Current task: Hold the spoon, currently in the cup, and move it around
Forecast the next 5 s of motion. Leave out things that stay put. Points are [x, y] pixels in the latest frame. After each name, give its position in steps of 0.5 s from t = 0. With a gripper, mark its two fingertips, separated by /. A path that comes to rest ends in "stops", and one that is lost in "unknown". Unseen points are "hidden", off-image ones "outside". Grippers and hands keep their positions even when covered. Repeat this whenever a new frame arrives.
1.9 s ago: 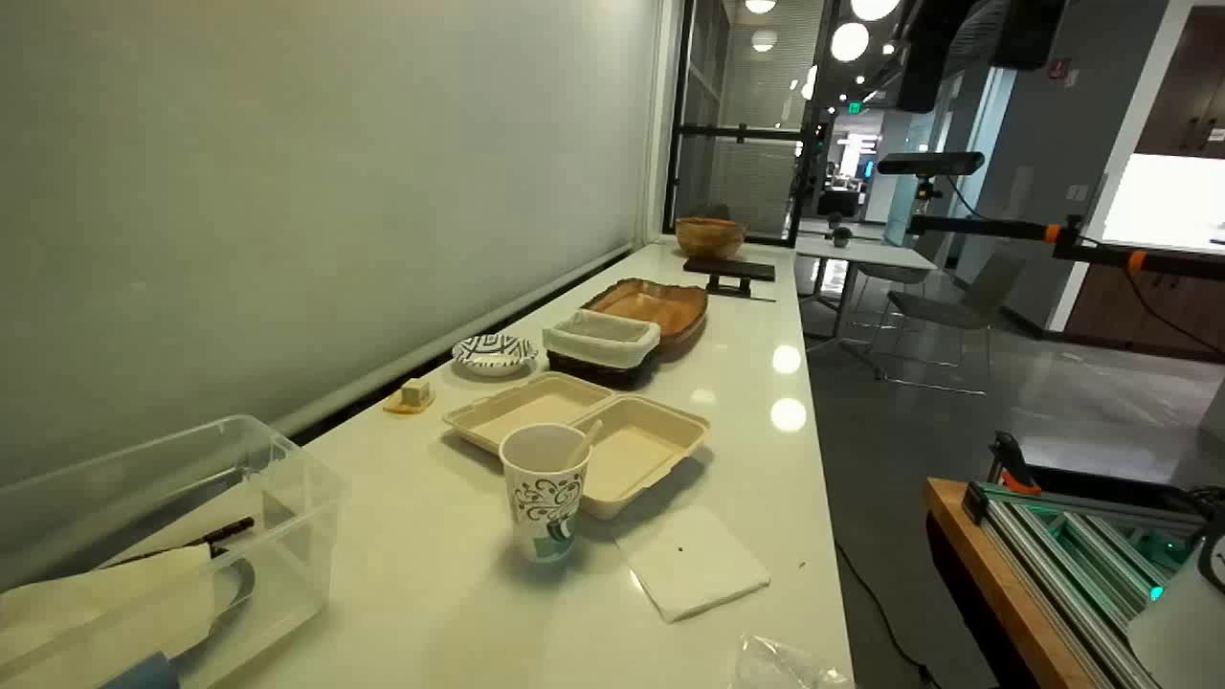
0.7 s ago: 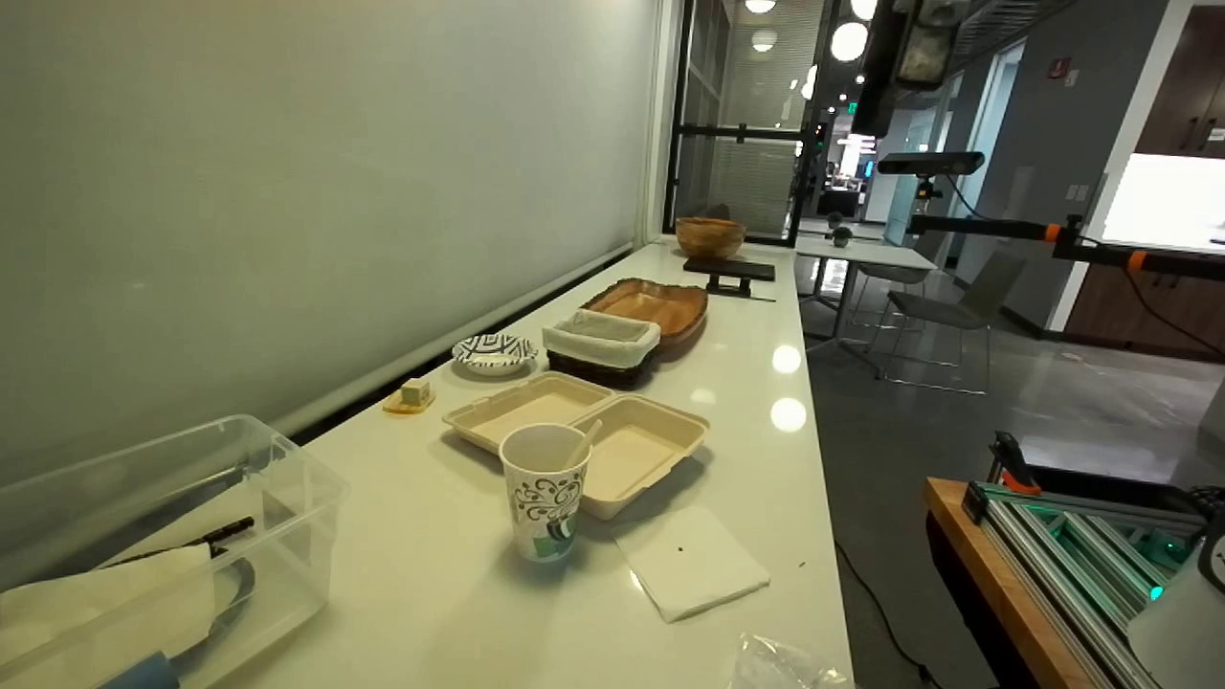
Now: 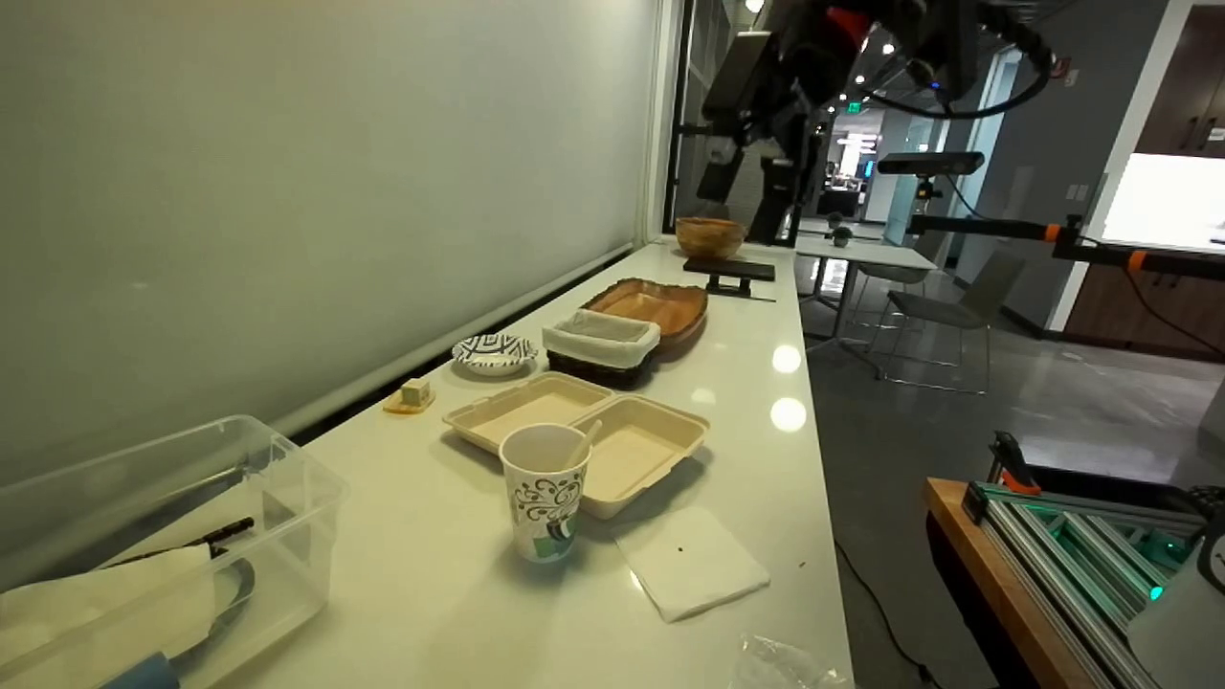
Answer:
gripper: [756, 244]/[713, 208] [707, 313]/[646, 277] [694, 333]/[629, 299] [668, 363]/[600, 328] [624, 406]/[555, 376] [585, 444]/[537, 428] [567, 450]/[541, 442] [589, 449]/[541, 434] [609, 429]/[566, 416] [609, 419]/[580, 410] [614, 425]/[584, 415]

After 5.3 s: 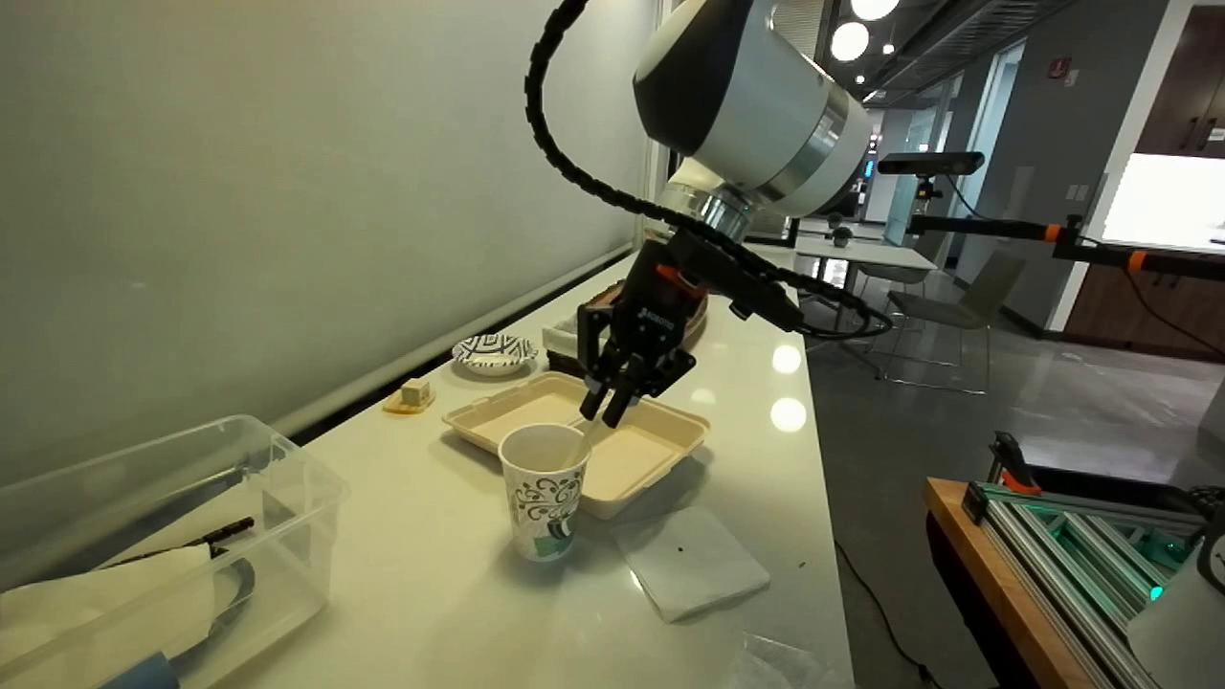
white plastic spoon: [559, 480] [559, 480] [559, 480] [557, 480] [553, 478] [547, 474] [540, 471] [531, 480] [530, 469] [529, 479] [522, 490]
patterned paper cup: [544, 492] [544, 492] [544, 492] [544, 493] [544, 494] [543, 494] [542, 494] [521, 490] [532, 480] [530, 488] [521, 501]
gripper: [608, 425]/[587, 418] [606, 431]/[585, 424] [588, 427]/[585, 426] [591, 428]/[588, 428] [584, 426]/[582, 426] [569, 402]/[567, 403] [565, 402]/[563, 403] [547, 419]/[545, 420] [549, 405]/[547, 407] [547, 416]/[545, 417] [538, 429]/[535, 431]

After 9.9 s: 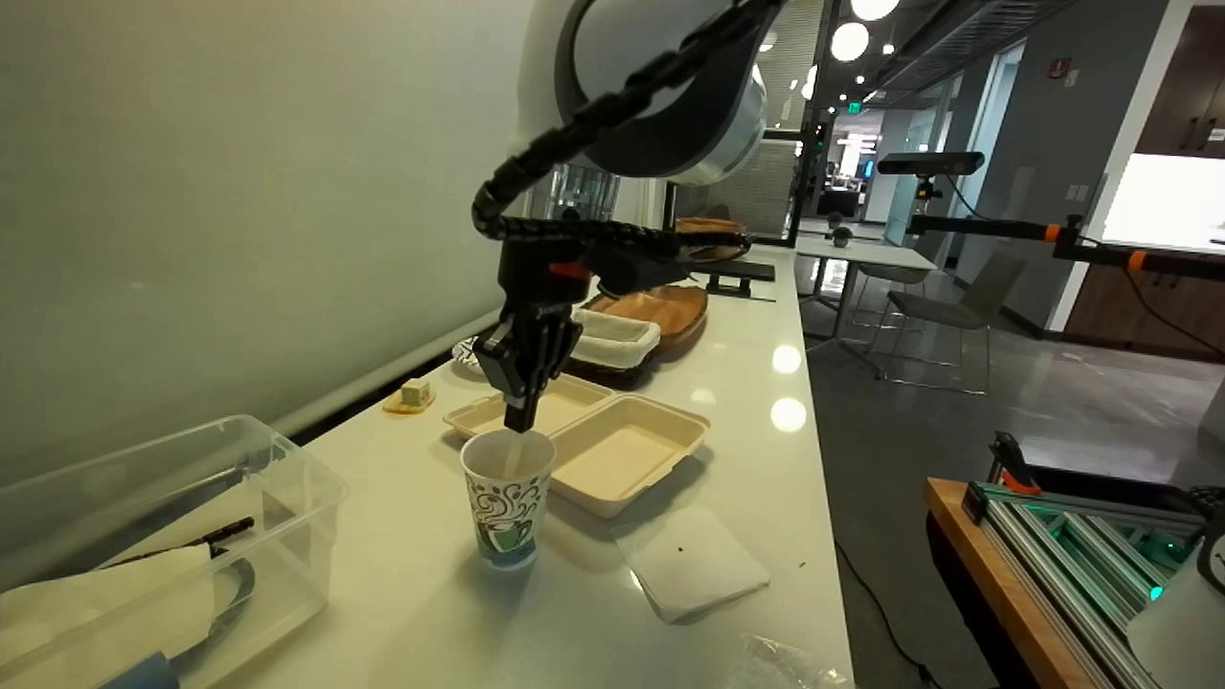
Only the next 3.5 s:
gripper: [520, 426]/[518, 427] [507, 429]/[505, 430] [504, 417]/[501, 418] [512, 411]/[510, 412] [514, 417]/[511, 418] [512, 418]/[509, 419] [535, 411]/[513, 420] [567, 299]/[523, 314]

